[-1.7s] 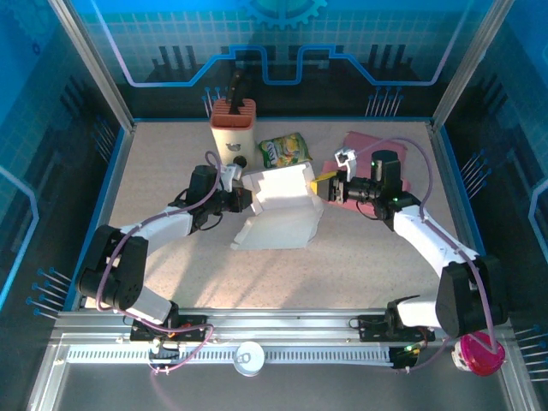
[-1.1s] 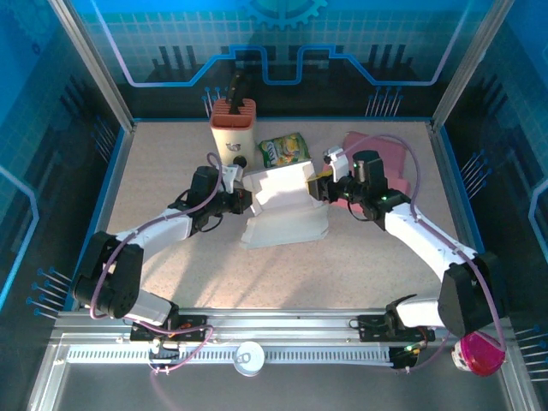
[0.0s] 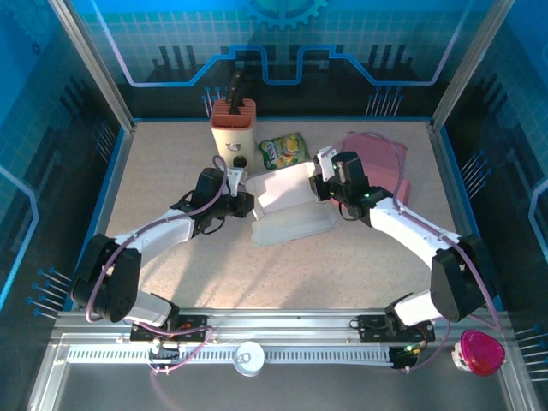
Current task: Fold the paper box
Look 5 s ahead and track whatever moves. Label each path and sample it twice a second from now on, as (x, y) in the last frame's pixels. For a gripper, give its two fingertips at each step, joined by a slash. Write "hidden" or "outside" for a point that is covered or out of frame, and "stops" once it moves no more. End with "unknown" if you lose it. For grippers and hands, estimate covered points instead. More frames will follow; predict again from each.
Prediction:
white paper box: (289, 203) (292, 201) (294, 205) (294, 212) (296, 219) (298, 221) (299, 222) (298, 224) (297, 223) (294, 222) (290, 222)
robot's left gripper: (254, 200)/(254, 200) (255, 198)/(255, 198) (260, 200)/(260, 200) (257, 210)/(257, 210) (259, 215)/(259, 215) (260, 214)/(260, 214) (261, 214)/(262, 214) (262, 214)/(262, 214) (262, 212)/(265, 213) (259, 206)/(260, 206) (260, 202)/(261, 202)
robot's right gripper: (313, 179)/(318, 177) (318, 175)/(318, 175) (323, 178)/(323, 178) (319, 192)/(319, 192) (318, 196)/(320, 196) (320, 198)/(320, 198) (323, 200)/(323, 200) (326, 205)/(327, 205) (327, 205)/(327, 205) (326, 208)/(326, 208) (326, 209)/(326, 209)

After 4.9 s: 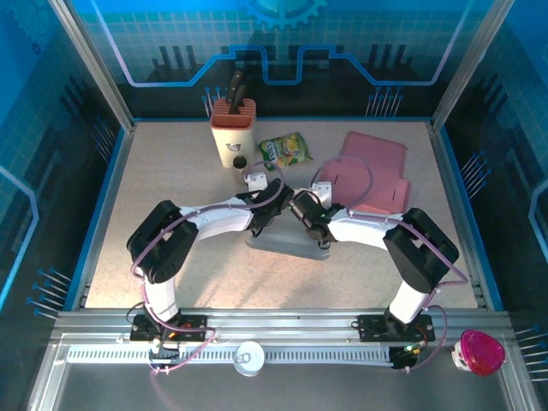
white paper box: (291, 222) (285, 223) (287, 219) (290, 216) (293, 213) (301, 215) (306, 218) (304, 218) (303, 218) stops
robot's left gripper: (260, 203)/(261, 203) (258, 203)/(259, 203) (255, 210)/(274, 210) (246, 206)/(269, 205) (229, 210)/(248, 207) (224, 225)/(242, 222) (235, 245)/(251, 244) (254, 248)/(270, 246) (257, 241)/(272, 240) (259, 238)/(275, 239) (245, 243)/(260, 245)
robot's right gripper: (326, 209)/(326, 209) (323, 211)/(323, 211) (322, 208)/(322, 208) (322, 208)/(322, 208) (329, 216)/(329, 216) (334, 240)/(334, 240) (326, 254)/(328, 256) (322, 231)/(338, 252) (294, 212)/(315, 212) (275, 206)/(292, 203) (276, 207)/(276, 207)

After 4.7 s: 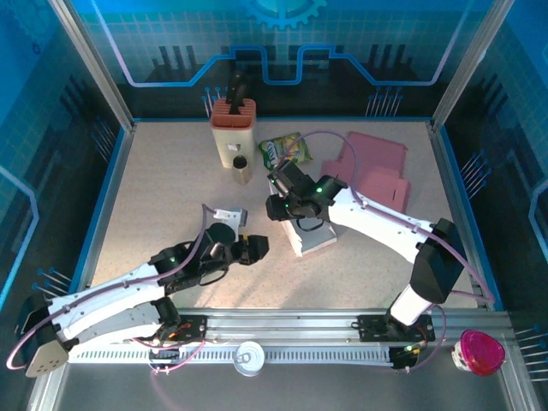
white paper box: (302, 218) (297, 223) (295, 233) (308, 240) (308, 240) (308, 239) (302, 237) (296, 226) (291, 217) (291, 212) (289, 213)
robot's left gripper: (252, 239)/(267, 240) (242, 243)/(257, 245) (238, 245)/(253, 247) (240, 251)/(257, 253) (250, 252)/(266, 255) (261, 244)/(273, 248) (259, 225)/(263, 227) (253, 206)/(256, 207) (252, 201)/(255, 203) (249, 197)/(253, 199) (247, 195)/(251, 197)
robot's right gripper: (273, 210)/(284, 208) (280, 203)/(280, 203) (297, 198)/(297, 198) (294, 197)/(301, 207) (324, 173)/(341, 182) (337, 188)/(351, 193) (333, 192)/(348, 194) (330, 201)/(345, 199) (324, 187)/(339, 183) (315, 191)/(326, 186) (316, 186)/(327, 180)

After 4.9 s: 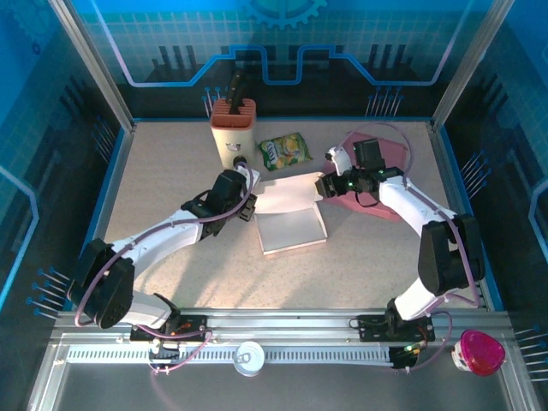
white paper box: (289, 213) (288, 211) (286, 208) (285, 206) (285, 206) (285, 207) (289, 215) (290, 217) (291, 220) (298, 223) (305, 226)
robot's left gripper: (247, 195)/(251, 197) (248, 194)/(251, 196) (249, 191)/(249, 191) (249, 188)/(250, 188) (252, 180)/(252, 180) (253, 190)/(254, 190) (258, 198)/(258, 198) (260, 200)/(260, 200) (261, 203)/(261, 203) (263, 204)/(263, 205) (268, 208)/(269, 208)
robot's right gripper: (317, 186)/(329, 179) (316, 185)/(320, 183) (316, 185)/(316, 185) (314, 186)/(314, 186) (315, 178)/(315, 178) (315, 189)/(315, 189) (319, 195)/(319, 195) (321, 197)/(321, 197) (320, 204)/(323, 203) (304, 209)/(326, 208) (312, 202)/(334, 207)

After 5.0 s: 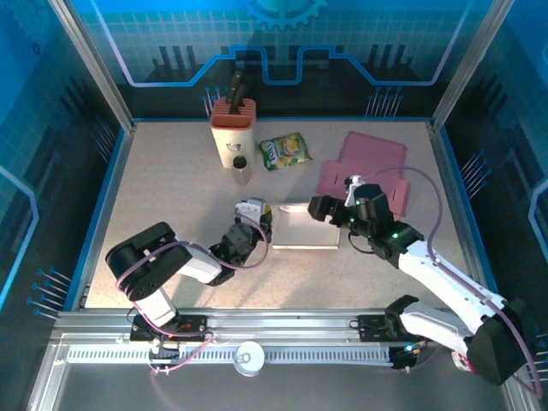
white paper box: (305, 226) (303, 228) (303, 227) (303, 226) (304, 225) (297, 227) (292, 226) (288, 229) (286, 230) (283, 231) (280, 235)
robot's left gripper: (268, 208)/(268, 208) (268, 206)/(268, 206) (269, 203)/(269, 203) (269, 202)/(269, 202) (270, 201)/(270, 201) (269, 200)/(269, 200) (266, 196)/(267, 196) (261, 205)/(261, 205) (262, 204)/(263, 204) (259, 211)/(262, 211) (249, 232)/(265, 229)
robot's right gripper: (312, 203)/(334, 207) (309, 208)/(334, 214) (316, 204)/(339, 214) (339, 192)/(355, 208) (328, 197)/(339, 209) (322, 204)/(331, 216) (318, 206)/(326, 216) (313, 217)/(323, 223) (314, 217)/(323, 222) (313, 223)/(323, 226) (309, 229)/(319, 231)

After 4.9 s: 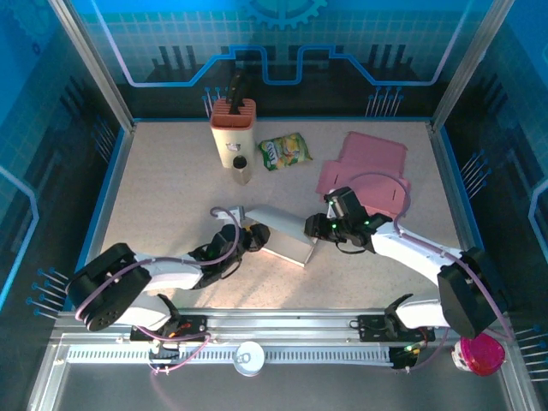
white paper box: (280, 235) (279, 236) (279, 236) (279, 237) (279, 237) (279, 238) (278, 239) (277, 239) (277, 234) (276, 225) (276, 222)
robot's left gripper: (251, 228)/(266, 226) (245, 240)/(262, 236) (232, 254)/(247, 248) (224, 207)/(246, 200) (240, 213)/(258, 212) (239, 228)/(255, 228) (241, 232)/(254, 231) (244, 236)/(253, 234) (246, 236)/(250, 235) (244, 229)/(245, 229) (243, 228)/(243, 227)
robot's right gripper: (308, 228)/(318, 230) (308, 230)/(318, 232) (309, 230)/(319, 232) (309, 230)/(319, 232) (309, 230)/(320, 232) (308, 231)/(325, 234) (305, 245)/(316, 249) (309, 242)/(315, 243) (312, 232)/(328, 238) (305, 230)/(316, 239) (291, 221)/(296, 228)

